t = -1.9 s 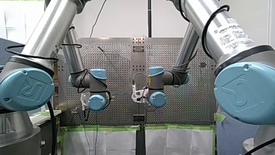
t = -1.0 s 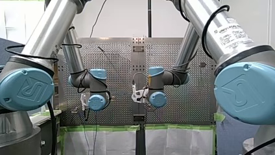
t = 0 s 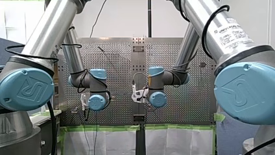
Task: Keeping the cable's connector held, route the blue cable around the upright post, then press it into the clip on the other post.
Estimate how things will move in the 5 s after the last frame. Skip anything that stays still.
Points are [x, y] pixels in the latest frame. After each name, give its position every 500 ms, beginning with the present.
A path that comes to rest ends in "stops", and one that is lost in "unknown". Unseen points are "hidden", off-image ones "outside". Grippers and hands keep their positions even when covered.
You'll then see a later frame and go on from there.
robot's left gripper: [108, 95] [108, 95] [108, 95] [108, 95] [108, 95] [108, 95] [107, 98] [107, 98] [107, 98] [106, 95] [104, 86]
robot's right gripper: [147, 91] [147, 91] [147, 91] [147, 91] [147, 91] [147, 91] [147, 91] [149, 97] [151, 113] [147, 103] [142, 88]

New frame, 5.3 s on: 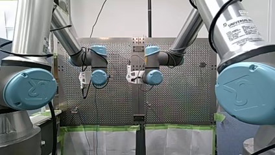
blue cable with connector: [96, 109] [96, 97] [93, 88] [90, 84] [88, 81] [85, 81] [81, 82] [79, 83] [79, 86] [80, 88] [84, 90]
robot's left gripper: [105, 76] [103, 58] [100, 39] [100, 33] [97, 34] [93, 39] [88, 44] [91, 49] [93, 56] [95, 56] [96, 64]
robot's right gripper: [139, 77] [137, 55] [133, 52] [131, 42] [131, 30] [131, 34] [130, 39] [130, 43] [130, 57] [128, 65] [128, 74]

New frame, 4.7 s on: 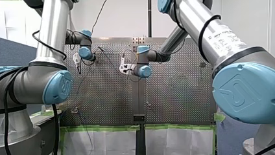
blue cable with connector: [81, 89] [87, 91] [100, 98] [109, 101] [105, 101] [104, 99] [104, 97] [105, 97] stops
robot's left gripper: [94, 57] [98, 65] stops
robot's right gripper: [128, 68] [129, 77] [131, 90] [133, 103] [134, 114] [138, 127] [140, 132] [147, 137] [152, 129] [157, 127] [163, 125]

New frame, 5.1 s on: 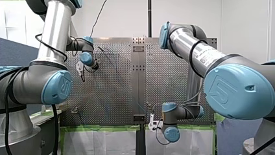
robot's left gripper: [97, 66] [98, 67] [98, 70] [96, 67] [92, 65] [92, 65] [93, 61] [92, 58] [94, 57] [90, 52] [85, 41]
robot's right gripper: [164, 123] [164, 116] stops

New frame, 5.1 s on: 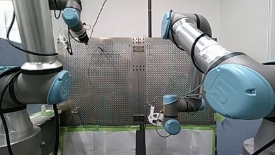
robot's left gripper: [86, 40] [92, 33] [96, 37] [97, 41] [94, 41] [93, 41] [96, 40] [105, 37] [115, 45] [116, 56] [118, 53]

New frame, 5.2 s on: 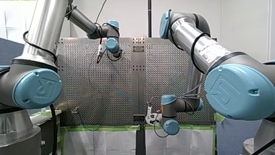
robot's left gripper: [119, 54] [117, 60] [115, 66] [115, 73] [113, 82] [115, 89] [118, 90] [127, 97] [131, 100] [135, 103] [143, 106]

